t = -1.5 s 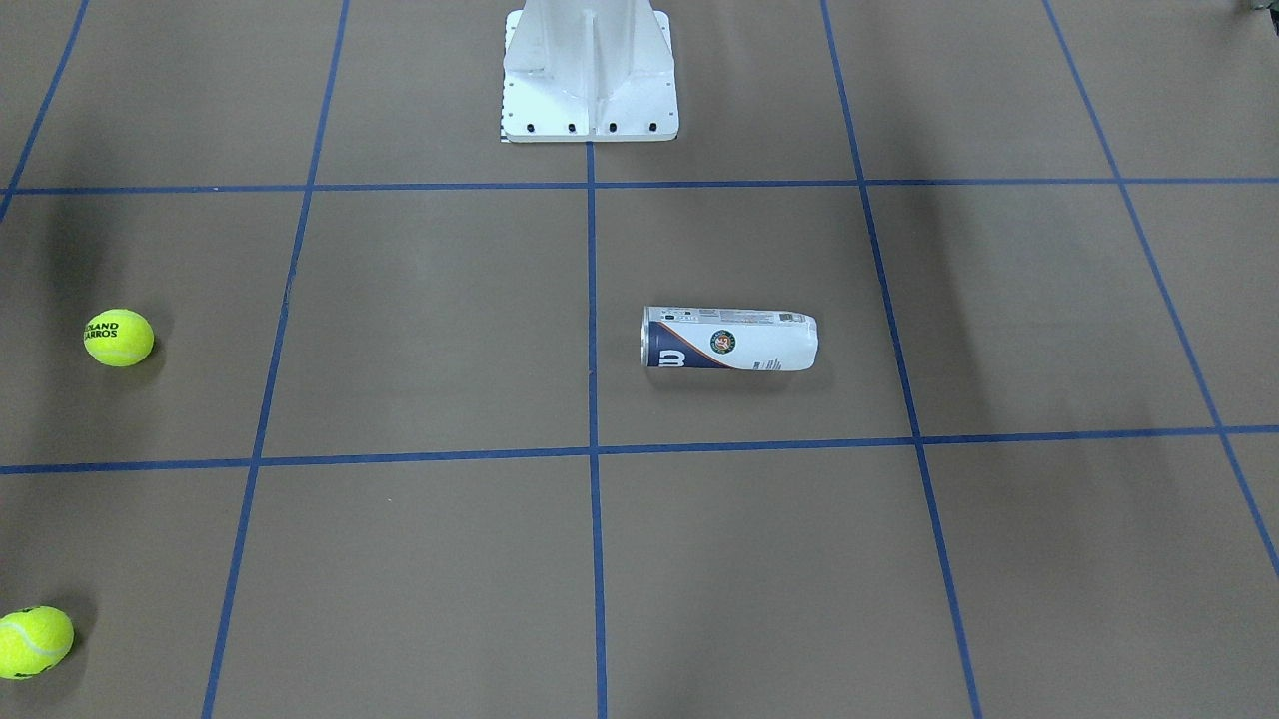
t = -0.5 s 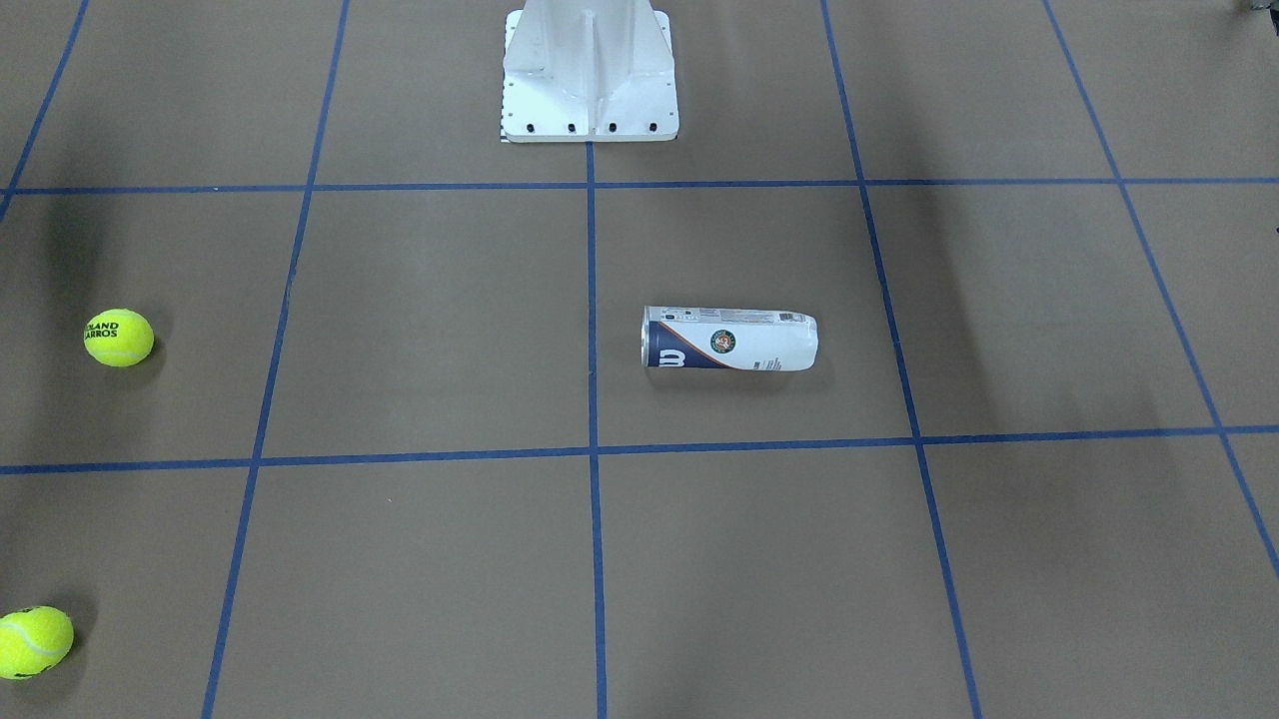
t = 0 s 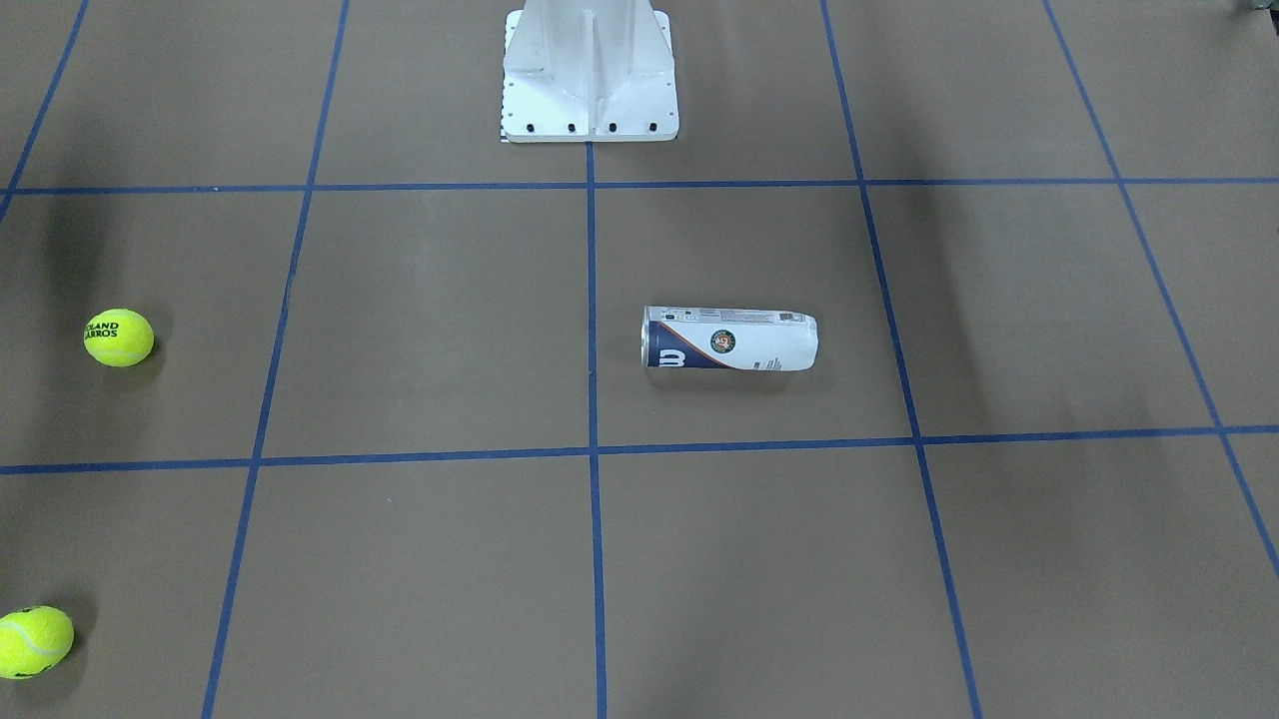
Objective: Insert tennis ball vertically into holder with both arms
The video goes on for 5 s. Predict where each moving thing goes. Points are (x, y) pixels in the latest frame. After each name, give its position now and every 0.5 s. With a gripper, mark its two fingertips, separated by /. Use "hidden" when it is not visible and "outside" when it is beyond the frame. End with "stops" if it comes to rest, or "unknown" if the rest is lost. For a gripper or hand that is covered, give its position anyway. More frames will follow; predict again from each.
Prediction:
robot's left gripper: outside outside outside outside/(1265, 217) outside/(1250, 209) outside/(1248, 209) outside/(1215, 209) (1187, 276)/(1117, 218) (1015, 286)/(957, 216) (843, 304)/(795, 233) (733, 321)/(692, 251)

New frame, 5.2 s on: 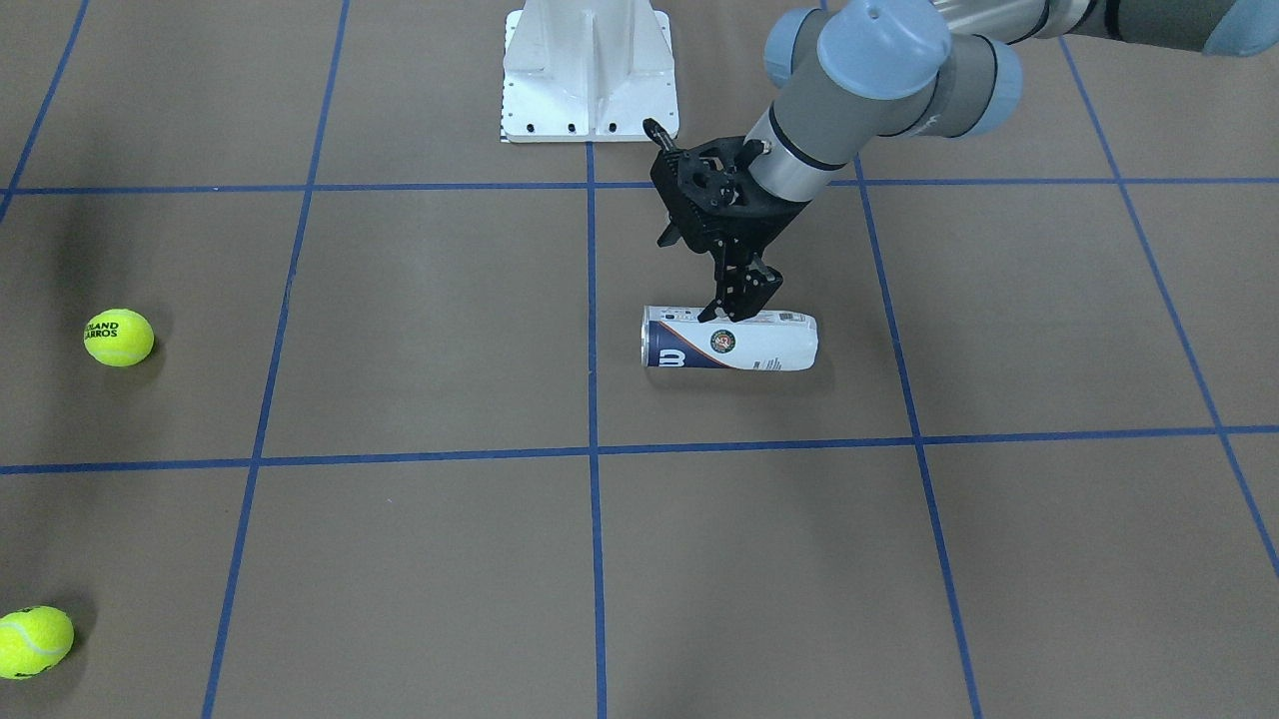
white and blue tennis ball can: (729, 340) (729, 340) (729, 340) (729, 340) (729, 340) (729, 340) (729, 340) (729, 341) (722, 341) (701, 340) (680, 338)
robot's left gripper: (705, 318)/(669, 249) (685, 337)/(671, 272) (656, 353)/(654, 293) (647, 347)/(650, 288) (650, 353)/(653, 295) (649, 361)/(652, 304) (647, 372)/(650, 314) (649, 376)/(651, 319) (650, 377)/(652, 320) (643, 372)/(645, 324) (616, 367)/(617, 318)

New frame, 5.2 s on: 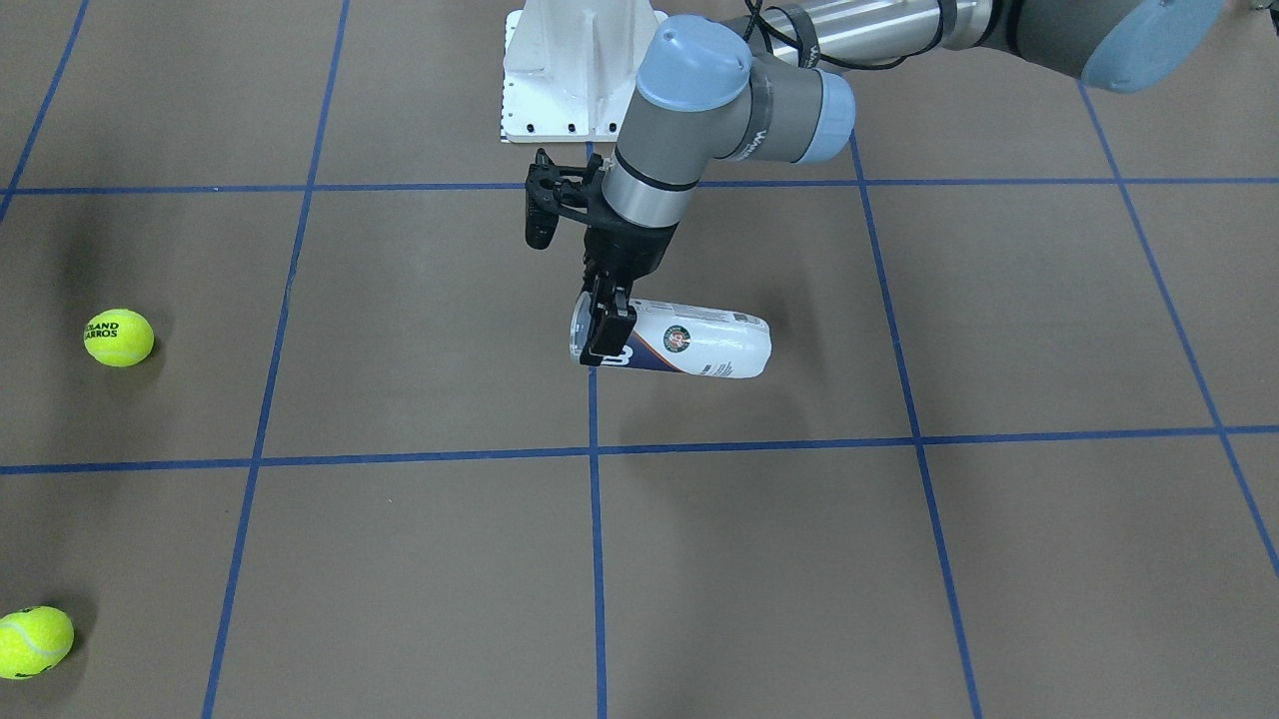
white and blue tennis ball can: (671, 337) (632, 330) (593, 323) (554, 316) (574, 312) stops
robot's left gripper: (590, 363)/(587, 314) (536, 348)/(511, 298) (526, 328)/(485, 278) (562, 314)/(518, 266) (593, 310)/(549, 263) stops
robot's right gripper: outside outside (28, 290)/outside (74, 274)/outside (94, 271)/(14, 300) (106, 270)/(28, 300) (122, 271)/(43, 299) (124, 289)/(42, 310) (127, 305)/(46, 322) (148, 316)/(69, 333) (152, 322)/(73, 338)

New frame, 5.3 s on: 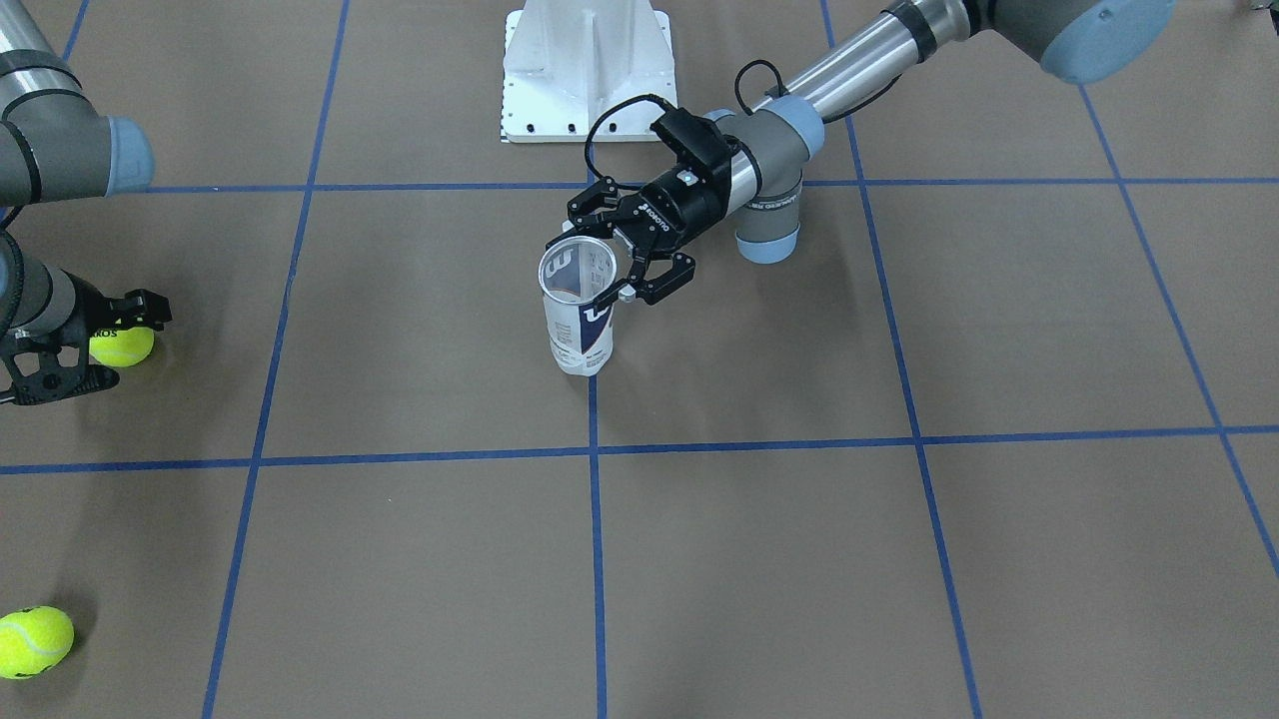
yellow Roland Garros tennis ball: (118, 337) (152, 334) (217, 325) (283, 316) (362, 298) (459, 267) (555, 236) (576, 253) (584, 262) (585, 266) hidden
robot's right gripper: (155, 327)/(79, 343) (152, 337)/(96, 349) (202, 352)/(145, 364) (301, 332)/(244, 342) (412, 283)/(353, 291) (533, 238)/(472, 246) (593, 235)/(532, 241) (613, 253)/(552, 258) (621, 265)/(560, 270) (634, 257)/(551, 263) (622, 259)/(539, 264)

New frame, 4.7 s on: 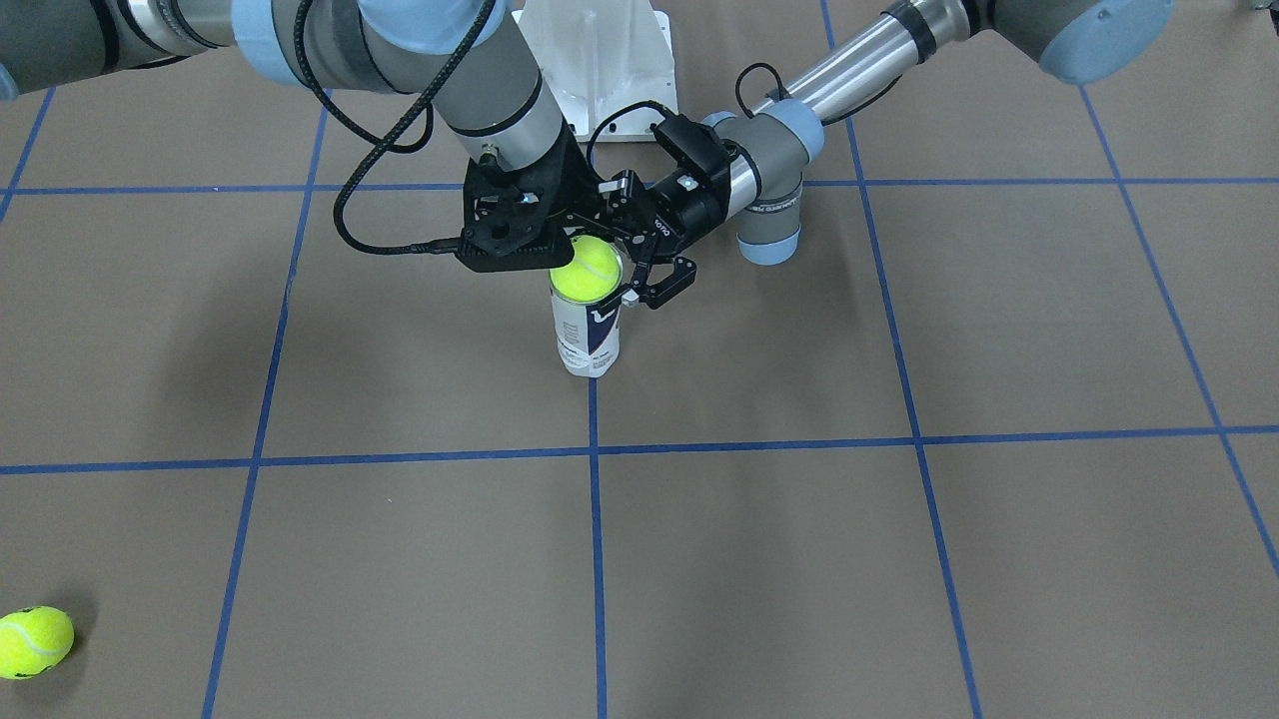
yellow Wilson tennis ball: (32, 641) (32, 641) (32, 641) (32, 641) (32, 641) (32, 641) (32, 641) (32, 641) (29, 645) (26, 649) (92, 578)
robot's right gripper: (633, 255)/(550, 262) (615, 260)/(532, 266) (561, 273)/(479, 275) (346, 380)/(262, 380) (136, 492)/(42, 492) (47, 573)/outside (46, 619)/outside (63, 627)/outside (69, 631)/outside (66, 638)/outside (69, 633)/outside

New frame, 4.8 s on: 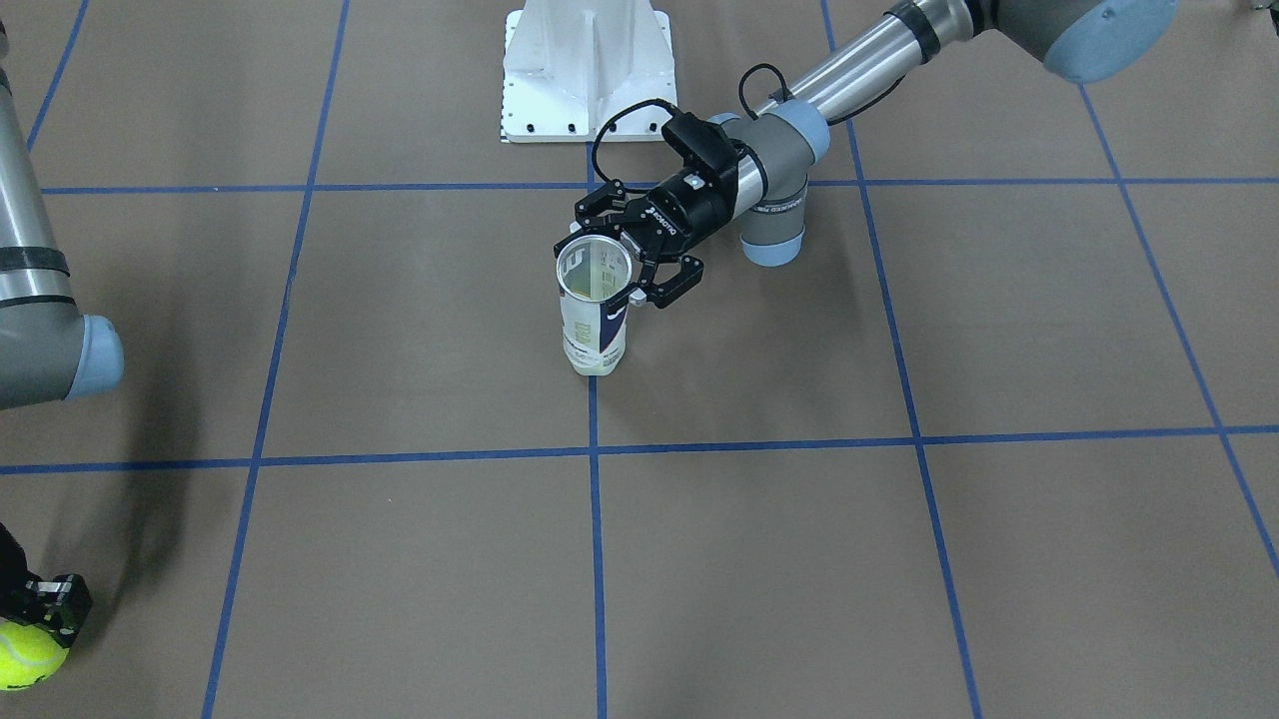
yellow Wilson tennis ball: (24, 651) (186, 478) (349, 305) (435, 258) (502, 240) (570, 223) (587, 235) (591, 253) (593, 287) (594, 305) (594, 309)
robot's right gripper: (61, 644)/outside (112, 563)/(40, 561) (372, 309)/(313, 307) (543, 174)/(487, 177) (589, 173)/(532, 177) (614, 206)/(557, 209) (626, 245)/(569, 247) (626, 248)/(569, 250) (630, 246)/(562, 248) (638, 238)/(556, 243) (631, 236)/(549, 241)

